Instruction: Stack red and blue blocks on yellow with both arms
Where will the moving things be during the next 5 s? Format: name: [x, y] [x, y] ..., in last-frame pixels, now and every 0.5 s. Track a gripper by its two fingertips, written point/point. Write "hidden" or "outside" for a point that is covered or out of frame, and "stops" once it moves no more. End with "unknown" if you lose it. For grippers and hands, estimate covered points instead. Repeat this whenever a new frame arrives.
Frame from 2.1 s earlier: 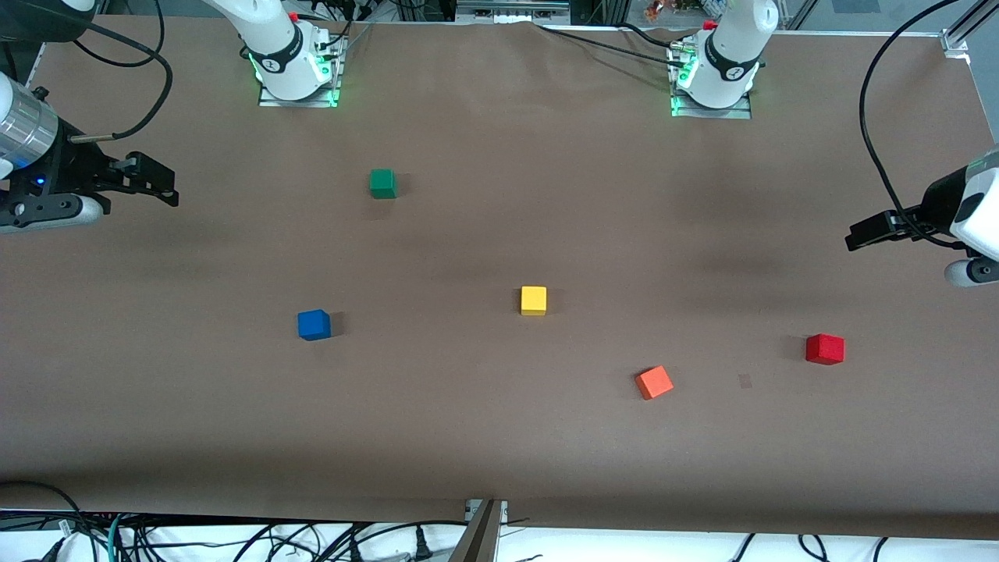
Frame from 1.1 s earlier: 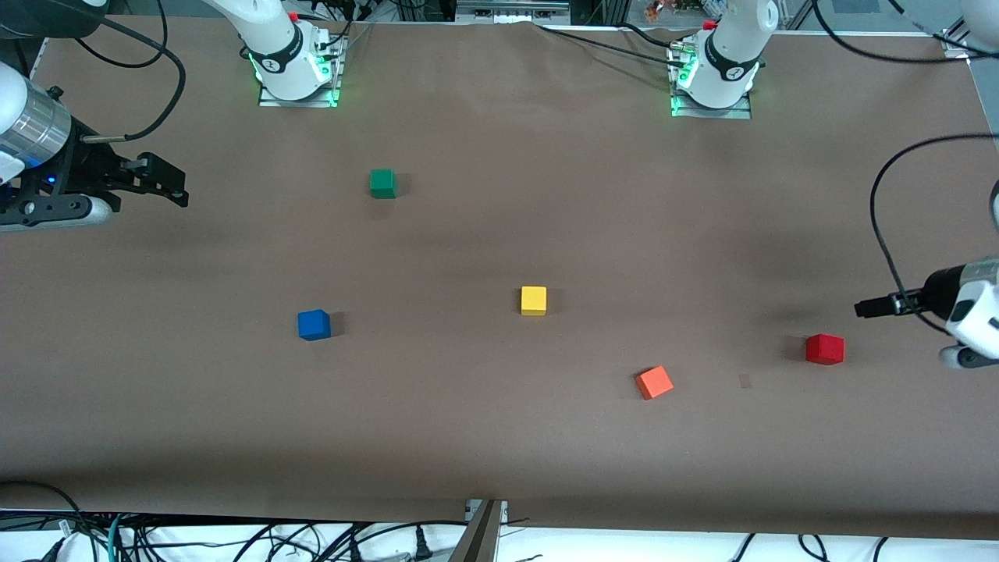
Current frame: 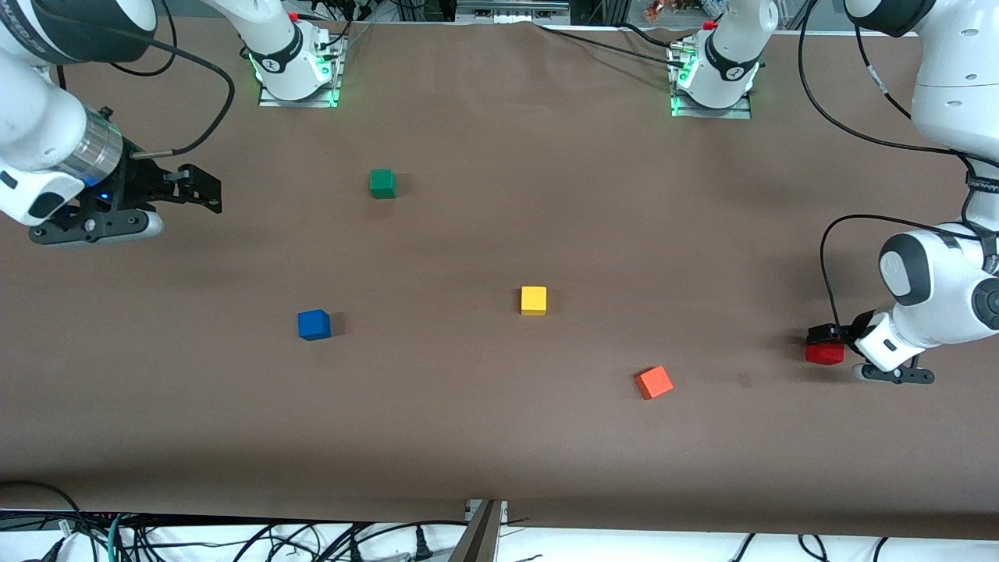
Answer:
red block: [824, 350] hidden hidden hidden [559, 292] [552, 292] [545, 293] [538, 293] stops
blue block: [314, 325] [314, 325] [314, 325] [314, 325] [314, 325] [317, 322] [321, 319] [324, 316] [371, 303] [375, 301] [384, 298]
robot's left gripper: [813, 342]/[854, 345] [809, 348]/[834, 351] [736, 353]/[762, 352] [571, 304]/[598, 303] [532, 287]/[557, 288] [522, 291]/[546, 293] stops
robot's right gripper: [157, 216]/[217, 208] [178, 235]/[234, 230] [193, 265]/[247, 260] [267, 340]/[314, 331] [284, 345]/[326, 335] [293, 334]/[323, 327] [296, 333]/[319, 327] [304, 321]/[330, 317] [357, 305]/[384, 304] [361, 304]/[388, 303] [368, 300]/[396, 300]

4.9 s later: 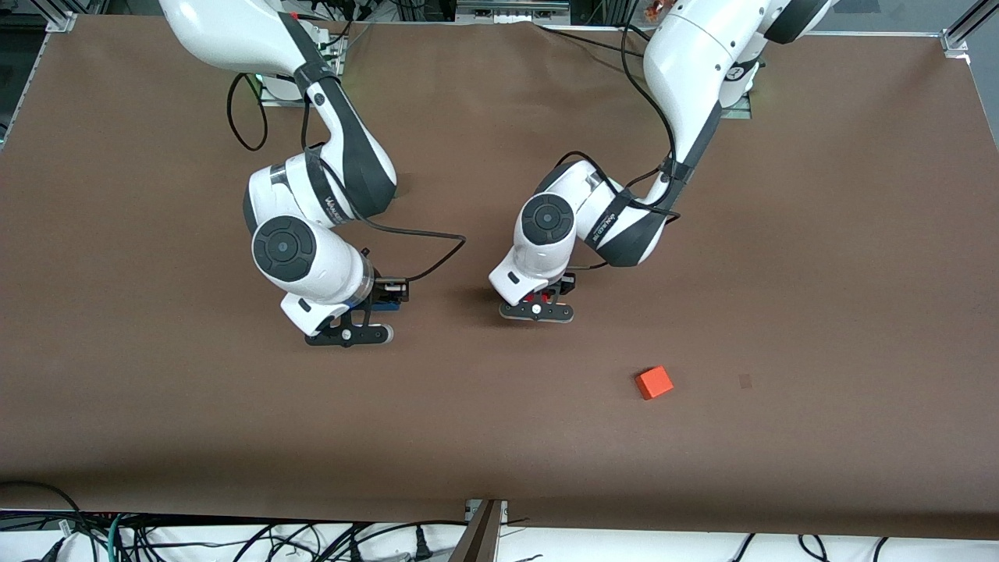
blue block: [384, 298] [387, 297] [429, 286] [491, 275] [530, 272] [539, 270] [539, 276] stops
robot's left gripper: [521, 291]/[546, 293] [522, 292]/[565, 293] [633, 340]/[686, 332] [763, 366]/[821, 355] [872, 294]/[936, 291] [865, 246]/[924, 242] [865, 250]/[923, 244] [871, 250]/[930, 244] stops
robot's right gripper: [368, 300]/[396, 300] [370, 300]/[397, 299] [393, 291]/[421, 292] [481, 278]/[508, 282] [517, 281]/[543, 284] [526, 280]/[552, 282] [526, 282]/[552, 284] [526, 287]/[551, 289] [523, 286]/[554, 289] [519, 286]/[557, 289] [489, 300]/[535, 305]

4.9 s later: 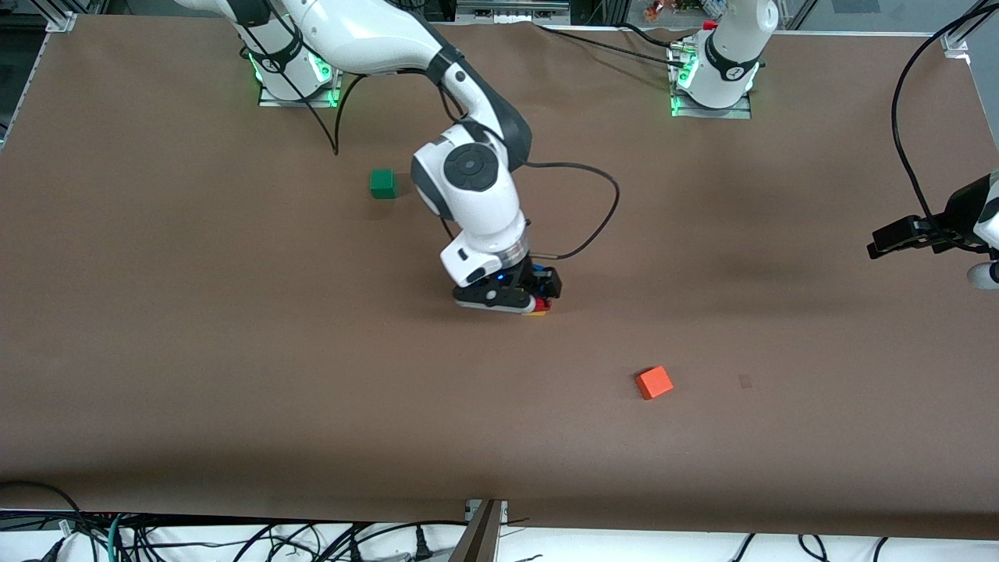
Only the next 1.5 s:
robot's right gripper: [498, 298]/[544, 304] [406, 292]/[456, 298] [262, 228]/[314, 228] [163, 188]/[220, 185]

